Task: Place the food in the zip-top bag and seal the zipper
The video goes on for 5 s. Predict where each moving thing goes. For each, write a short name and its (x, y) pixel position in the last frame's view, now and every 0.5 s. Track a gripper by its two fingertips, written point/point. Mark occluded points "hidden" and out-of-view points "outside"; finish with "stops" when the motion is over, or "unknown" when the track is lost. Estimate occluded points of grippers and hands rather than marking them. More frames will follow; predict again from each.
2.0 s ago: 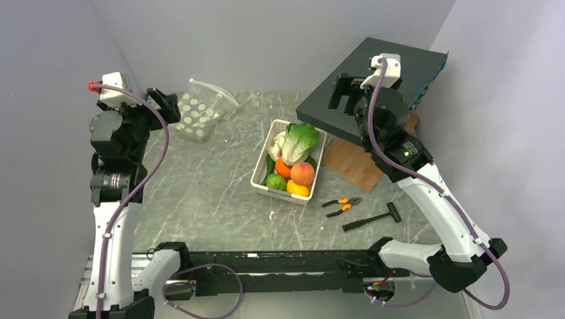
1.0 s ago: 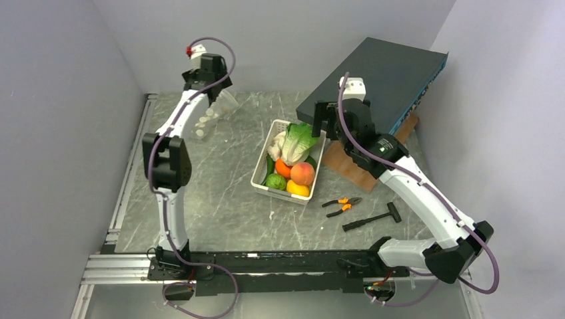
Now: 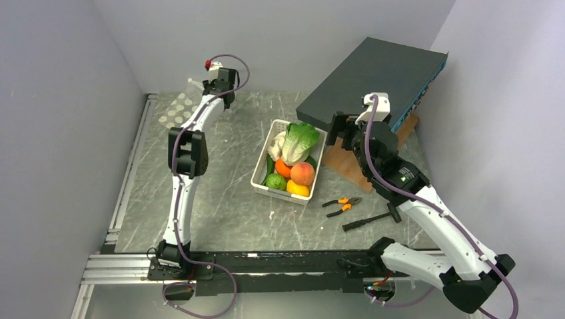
clear zip-top bag with white dots: (187, 108) (189, 117) (203, 147) (208, 174) (209, 181) (207, 183) (205, 185) (206, 188) (207, 189) (205, 191) (199, 190)
robot's left gripper: (210, 101)/(218, 99) (205, 110)/(205, 110) (193, 152)/(193, 152) (201, 184)/(201, 184) (206, 189)/(206, 189) (207, 189)/(207, 189) (210, 190)/(210, 190) (205, 190)/(213, 190) (199, 180)/(207, 180) (196, 183)/(196, 183) (194, 183)/(194, 183)
robot's right gripper: (331, 123)/(361, 124) (312, 126)/(340, 126) (256, 175)/(279, 162) (237, 186)/(260, 176) (228, 184)/(251, 178) (208, 178)/(237, 172) (226, 179)/(230, 178) (229, 177)/(229, 177) (225, 178)/(226, 178) (228, 182)/(232, 180) (221, 182)/(244, 169)

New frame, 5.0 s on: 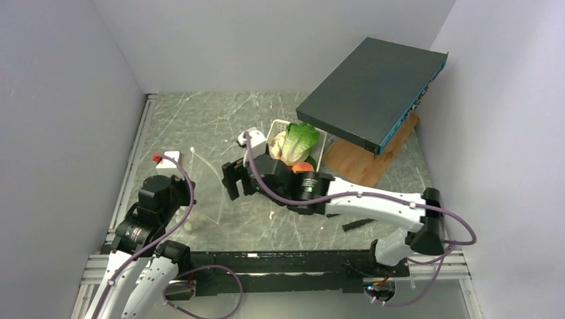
peach: (302, 174) hidden hidden (302, 174) (294, 173) (257, 175) (219, 194) (210, 197) (218, 195) (207, 197) (194, 199)
robot's right gripper: (224, 180)/(247, 167) (274, 172)/(301, 163) (291, 173)/(316, 166) (291, 174)/(313, 168) (285, 177)/(307, 170) (248, 180)/(266, 167) (215, 208)/(225, 189) (199, 210)/(213, 189) (210, 204)/(228, 186) (210, 210)/(230, 189) (216, 201)/(237, 179)

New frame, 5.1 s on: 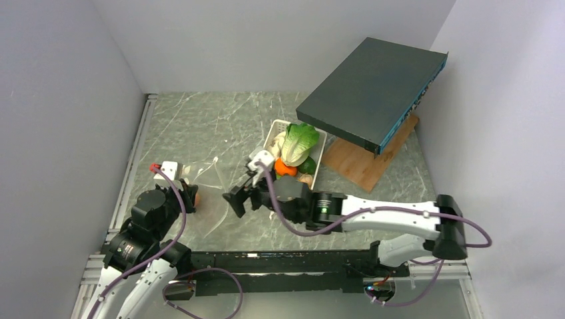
round bumpy green fruit: hidden (275, 183) (275, 183) hidden hidden (273, 182) (257, 185) (215, 205) (207, 205) (202, 205) (198, 204)
robot's right gripper: (224, 193)/(246, 172) (267, 171)/(288, 162) (262, 177)/(284, 175) (267, 179)/(288, 179) (272, 179)/(285, 179) (274, 170)/(289, 170) (245, 189)/(257, 180) (210, 210)/(220, 196) (203, 210)/(214, 196) (204, 211)/(220, 193) (231, 188)/(249, 174)

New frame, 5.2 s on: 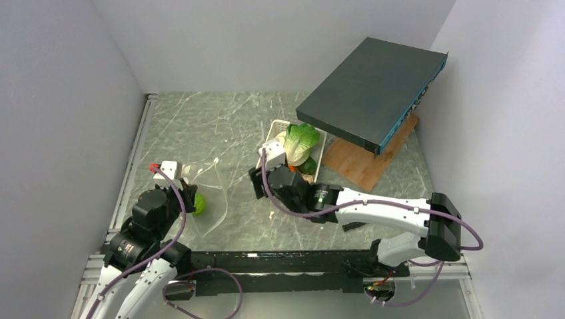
yellow lemon: hidden hidden (295, 187) (294, 187) (293, 188) (293, 189) (292, 188) (292, 186) hidden hidden (243, 252)
robot's right gripper: (252, 177)/(269, 168) (282, 178)/(300, 174) (289, 182)/(306, 181) (285, 181)/(300, 181) (292, 177)/(292, 177) (283, 178)/(300, 177) (279, 185)/(300, 185) (282, 183)/(302, 183) (270, 173)/(289, 171) (228, 185)/(230, 183) (246, 240)/(260, 217)

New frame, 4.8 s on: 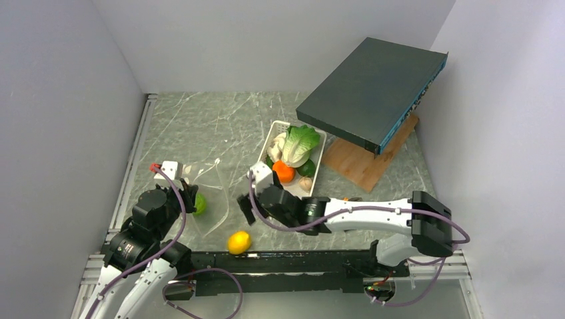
yellow lemon: (239, 242) (249, 267) (249, 266) (253, 260) (251, 255) (249, 248) (249, 208) (221, 196) (211, 204) (208, 210) (207, 210)
robot's right gripper: (241, 207)/(261, 191) (238, 263)/(246, 238) (237, 257)/(246, 233) (245, 228)/(259, 204) (254, 277)/(257, 248) (250, 258)/(256, 237) (248, 219)/(261, 203) (216, 209)/(229, 191) (208, 216)/(221, 198) (206, 212)/(224, 191) (219, 203)/(237, 193)

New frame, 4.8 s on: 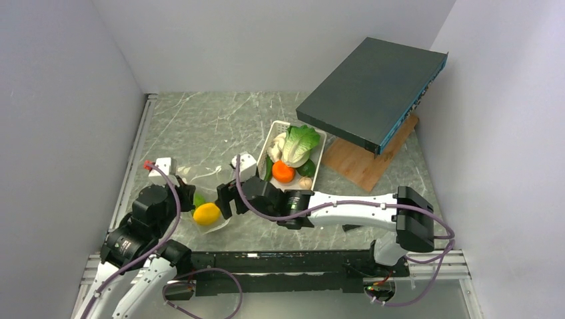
peach: hidden (203, 200) (203, 225) (195, 216) (211, 211) (199, 214) (195, 210) stops
round bumpy green fruit: (196, 202) hidden (217, 219) (209, 210) (221, 207) (213, 207) stops
yellow lemon: (207, 214) (208, 201) (209, 213) (209, 216) (216, 211) (201, 212) stops
robot's right gripper: (216, 202)/(237, 189) (222, 200)/(222, 200) (211, 180)/(211, 180) (212, 188)/(213, 188) (211, 182)/(211, 182) (215, 183)/(215, 183) (208, 182)/(208, 182) (225, 176)/(244, 159) (260, 161)/(284, 146) (269, 170)/(295, 166) (272, 170)/(296, 170)

